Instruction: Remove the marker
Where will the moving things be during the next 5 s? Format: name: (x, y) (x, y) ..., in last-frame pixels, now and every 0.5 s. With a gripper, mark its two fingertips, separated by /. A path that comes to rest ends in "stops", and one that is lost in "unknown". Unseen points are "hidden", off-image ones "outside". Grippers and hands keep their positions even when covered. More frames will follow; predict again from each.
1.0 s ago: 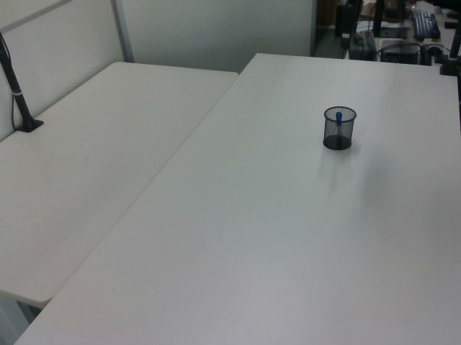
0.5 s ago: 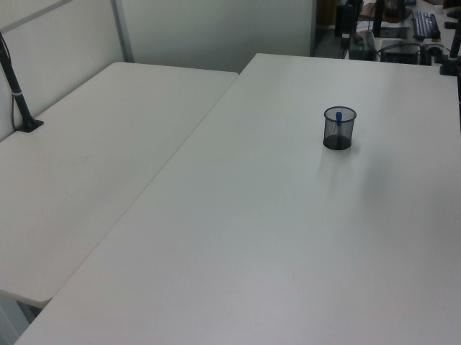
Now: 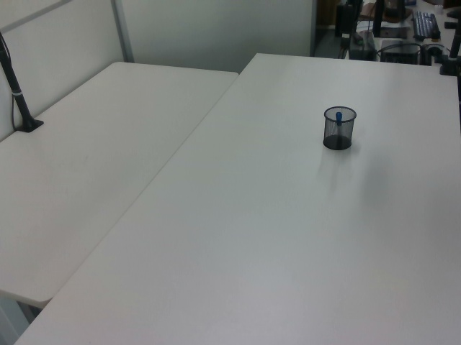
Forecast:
blue and white marker: (339, 125) (339, 125) (339, 125) (339, 125) (339, 125) (339, 126) (339, 127) (340, 126) (341, 124) (342, 112) (346, 86)
gripper: (351, 32)/(344, 46) (350, 32)/(344, 46) (356, 46)/(361, 61) (344, 81)/(350, 97) (337, 101)/(337, 118) (335, 112)/(335, 122) (336, 116)/(337, 126) (342, 113)/(343, 123) (343, 112)/(344, 116) (343, 100)/(343, 105) (349, 66)/(349, 71)

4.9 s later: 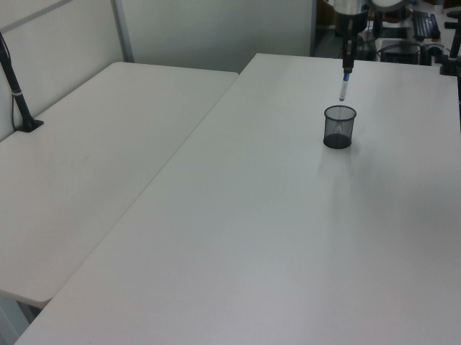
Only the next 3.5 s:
blue and white marker: (345, 83) (351, 100) (351, 129) (340, 162) (328, 183) (325, 187) stops
gripper: (347, 69)/(347, 73) (353, 72)/(353, 76) (350, 112)/(347, 115) (336, 151)/(331, 154) (331, 154)/(319, 161) (332, 139)/(311, 154) (336, 84)/(315, 97) (354, 35)/(338, 47)

